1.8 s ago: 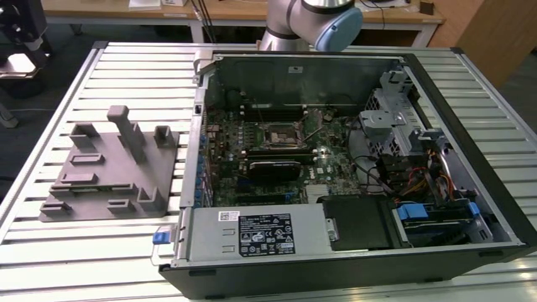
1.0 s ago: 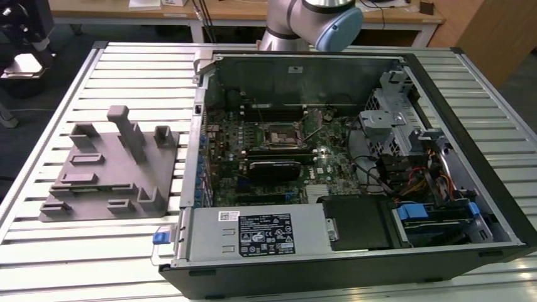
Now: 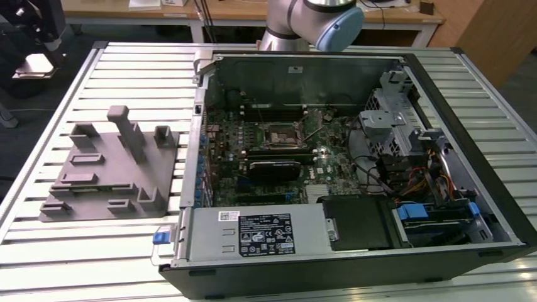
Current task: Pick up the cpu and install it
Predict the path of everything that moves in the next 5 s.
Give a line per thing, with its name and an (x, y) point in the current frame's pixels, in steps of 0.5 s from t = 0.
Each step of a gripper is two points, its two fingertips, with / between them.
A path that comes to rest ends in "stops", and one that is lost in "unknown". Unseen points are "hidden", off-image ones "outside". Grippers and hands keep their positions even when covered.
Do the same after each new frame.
silver square CPU: (36, 65) (43, 65) (51, 65) (57, 65) (64, 65) (71, 65) (77, 65) (84, 65) (92, 65) (104, 65) (120, 65)
gripper: (65, 75)/(33, 76) (72, 75)/(40, 76) (78, 75)/(46, 76) (84, 75)/(52, 76) (90, 75)/(58, 76) (96, 75)/(65, 76) (103, 75)/(71, 76) (109, 75)/(77, 76) (115, 75)/(84, 76) (125, 75)/(94, 76) (141, 75)/(110, 76)

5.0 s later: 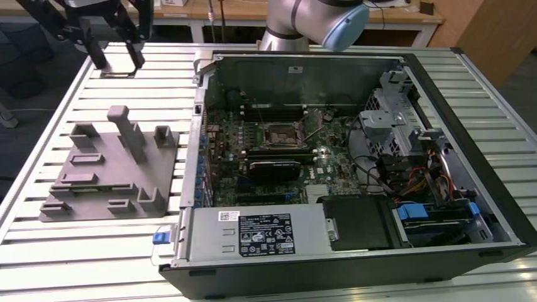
silver square CPU: (120, 65) (135, 65) (149, 66) (159, 66) (169, 66) (178, 66) (185, 66) (191, 66) (197, 66) (202, 66) (208, 66)
gripper: (141, 75)/(110, 76) (156, 75)/(125, 76) (170, 75)/(140, 76) (181, 76)/(151, 76) (189, 76)/(159, 76) (197, 76)/(167, 76) (204, 76)/(174, 76) (210, 76)/(180, 76) (215, 76)/(185, 76) (220, 76)/(190, 76) (225, 76)/(196, 76)

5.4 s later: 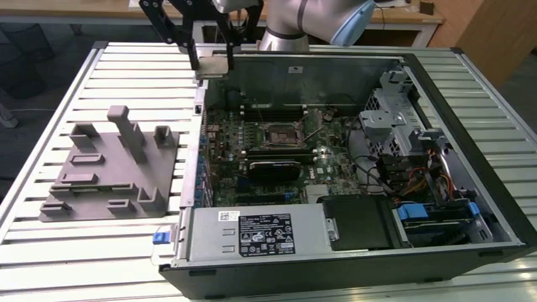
silver square CPU: (213, 66) (221, 66) (228, 66) (239, 65) (250, 65) (262, 64) (274, 64) (286, 64) (294, 64) stops
gripper: (230, 76)/(200, 76) (236, 76)/(207, 76) (244, 76)/(215, 76) (252, 75)/(223, 75) (263, 74)/(235, 75) (277, 74)/(249, 74) (289, 73)/(262, 73) (299, 72)/(273, 73) (307, 72)/(280, 72) stops

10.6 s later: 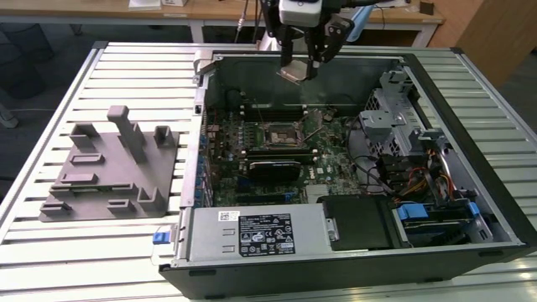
gripper: (308, 84)/(287, 73) (308, 85)/(288, 73) (307, 86)/(288, 73) (306, 87)/(289, 74) (305, 89)/(290, 75) (305, 90)/(290, 76) (304, 91)/(291, 76) (303, 92)/(291, 77) stops

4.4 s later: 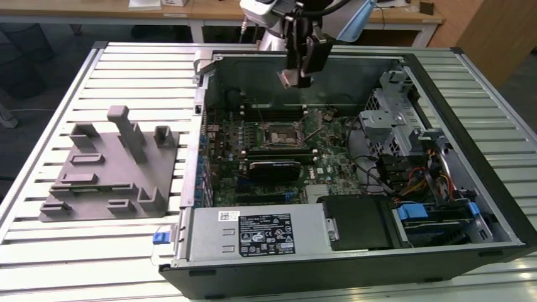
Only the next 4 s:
silver square CPU: (293, 78) (293, 79) (292, 82) (292, 86) (291, 90) (291, 92) (291, 95) (291, 97) (290, 99)
gripper: (301, 93)/(293, 77) (300, 94)/(293, 79) (299, 97)/(292, 81) (298, 100)/(291, 85) (298, 104)/(291, 88) (297, 107)/(290, 91) (297, 109)/(290, 93) stops

